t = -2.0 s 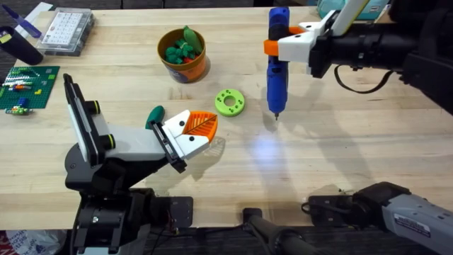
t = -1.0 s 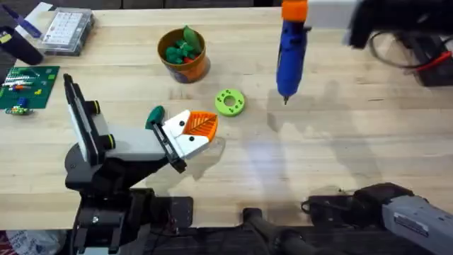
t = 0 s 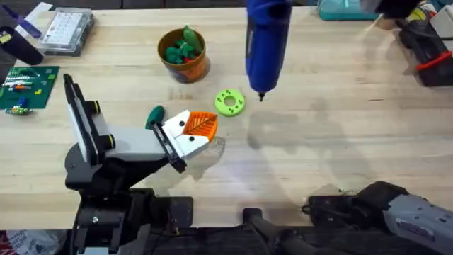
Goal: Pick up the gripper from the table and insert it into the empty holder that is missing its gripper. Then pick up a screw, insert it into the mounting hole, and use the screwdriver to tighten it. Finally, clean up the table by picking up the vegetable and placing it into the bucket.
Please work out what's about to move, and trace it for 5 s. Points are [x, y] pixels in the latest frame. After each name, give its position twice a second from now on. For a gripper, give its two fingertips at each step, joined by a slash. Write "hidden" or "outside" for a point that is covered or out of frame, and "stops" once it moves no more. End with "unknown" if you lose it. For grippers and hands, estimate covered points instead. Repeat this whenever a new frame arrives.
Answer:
blue electric screwdriver: [270, 20] [200, 39] [175, 40] [160, 60] [148, 59] [147, 59] [148, 61] [148, 64] [145, 56] [139, 39] [153, 32]
robot's right gripper: outside outside outside [126, 36]/[127, 34] [113, 38]/[113, 35] [113, 38]/[112, 35] [116, 43]/[116, 41] [117, 47]/[117, 45] [118, 48]/[118, 46] [108, 28]/[108, 25] outside

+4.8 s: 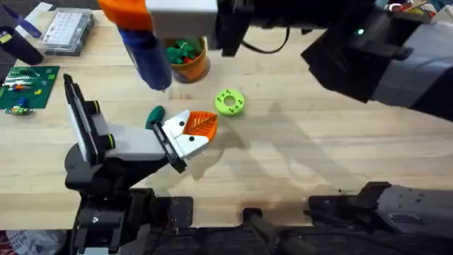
blue electric screwdriver: [135, 30] [179, 36] [224, 42] [261, 47] [269, 50] [276, 53] [280, 55] hidden [280, 55] stops
robot's right gripper: outside outside [202, 12]/[202, 10] [237, 39]/[237, 38] [261, 59]/[261, 59] [262, 58]/[262, 58] [261, 70]/[262, 41] [252, 93]/[263, 67] [262, 66]/[291, 40] [280, 70]/[316, 46] [280, 70]/[316, 46]

